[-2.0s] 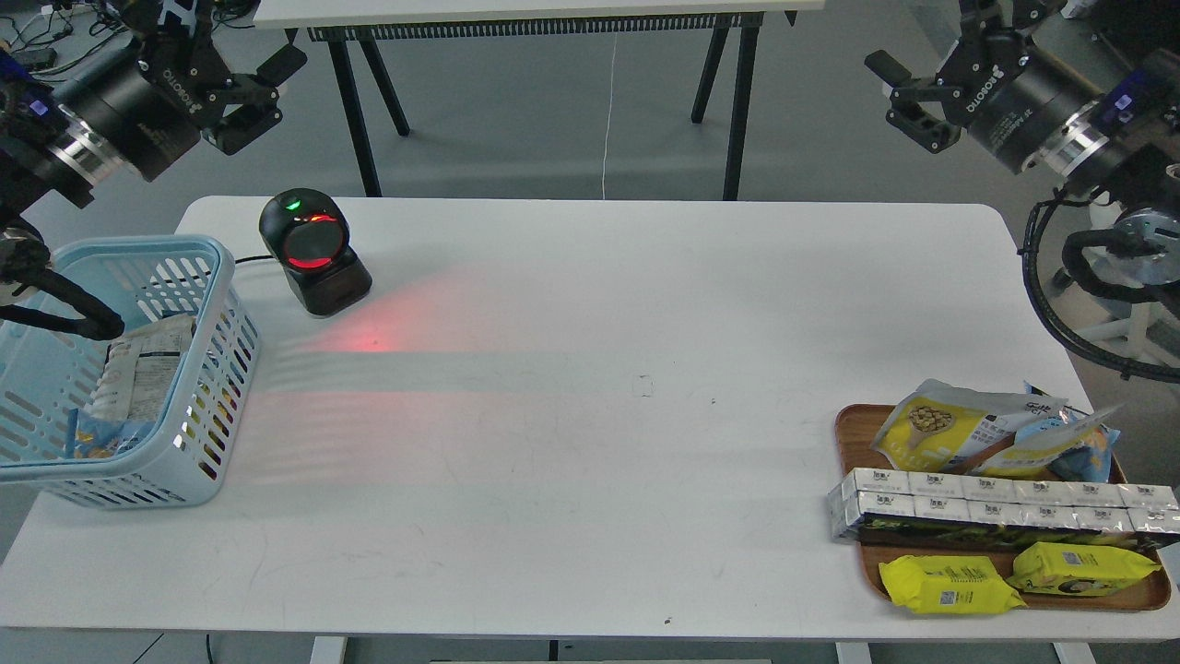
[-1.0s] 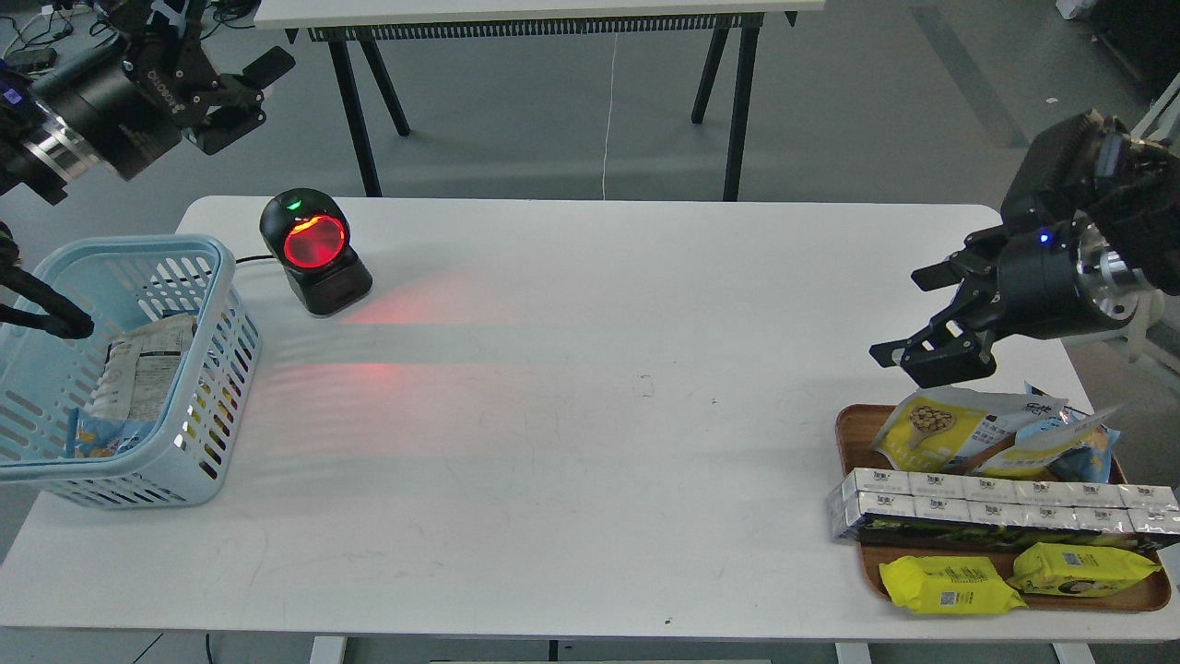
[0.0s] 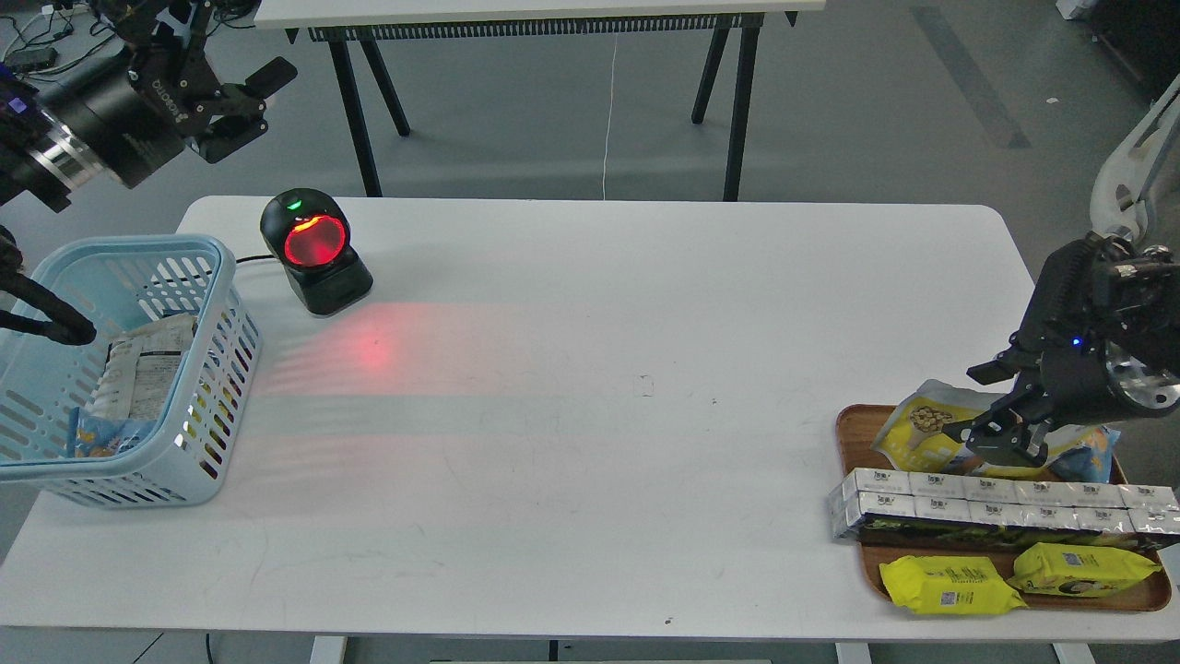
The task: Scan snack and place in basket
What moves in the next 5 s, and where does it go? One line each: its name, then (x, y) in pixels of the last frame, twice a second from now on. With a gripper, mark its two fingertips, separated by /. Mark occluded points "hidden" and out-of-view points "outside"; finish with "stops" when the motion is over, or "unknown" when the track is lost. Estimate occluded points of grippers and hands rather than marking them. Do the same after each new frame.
yellow and white snack pouch: (962, 426) (951, 417) (926, 376) (739, 351) (609, 393) (567, 426) stops
robot's left gripper: outside/(291, 72) outside/(291, 76) outside/(293, 77) outside/(267, 71) outside/(250, 62) outside/(235, 68) outside/(255, 77) outside (629, 139)/(572, 97) (651, 365)/(630, 289) (623, 405)/(608, 353)
robot's right gripper: (959, 419)/(978, 374) (964, 386)/(964, 386) (950, 346)/(951, 346) (794, 257)/(794, 257) (608, 379)/(607, 379) (577, 433)/(574, 345) (523, 194)/(566, 116) outside outside outside outside

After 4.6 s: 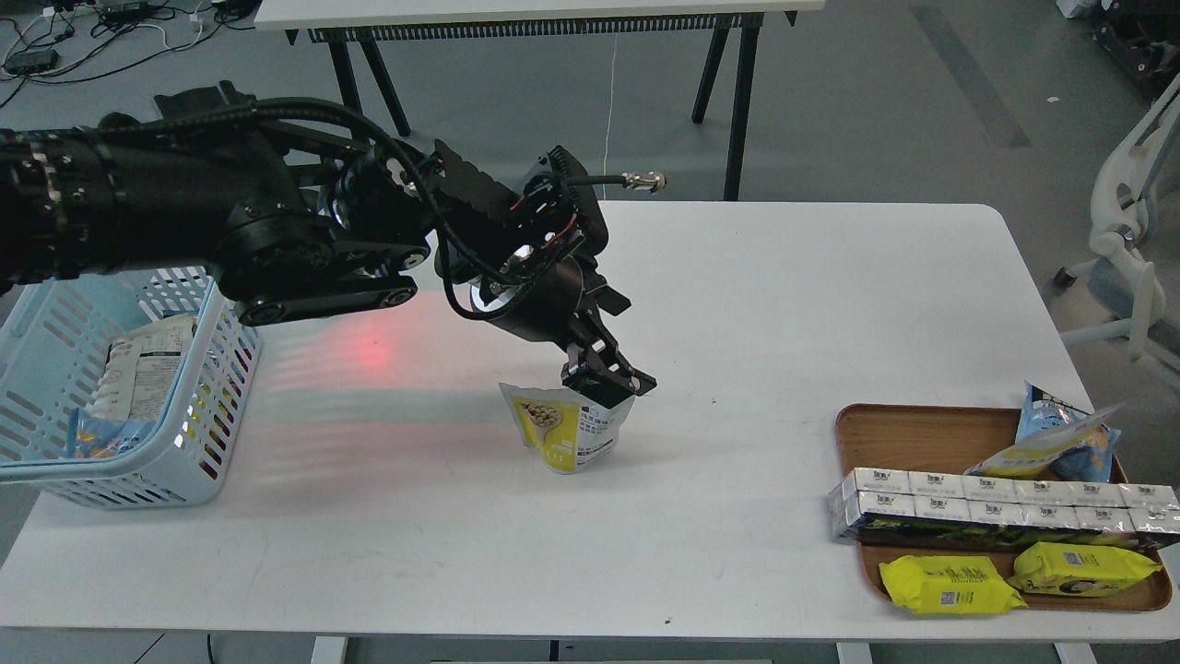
yellow and white snack pouch: (570, 424) (570, 424) (569, 414) (540, 385) (447, 275) (332, 231) (219, 201) (57, 242) (102, 329) (159, 318) (183, 314)
robot's left gripper: (647, 370)/(625, 296) (619, 407)/(607, 369) (612, 378)/(612, 377) (595, 366)/(595, 365) (481, 210)/(480, 210) (384, 194)/(384, 193) (231, 84)/(230, 83) (39, 159)/(37, 158) (109, 273)/(92, 266) (122, 252)/(40, 222) outside

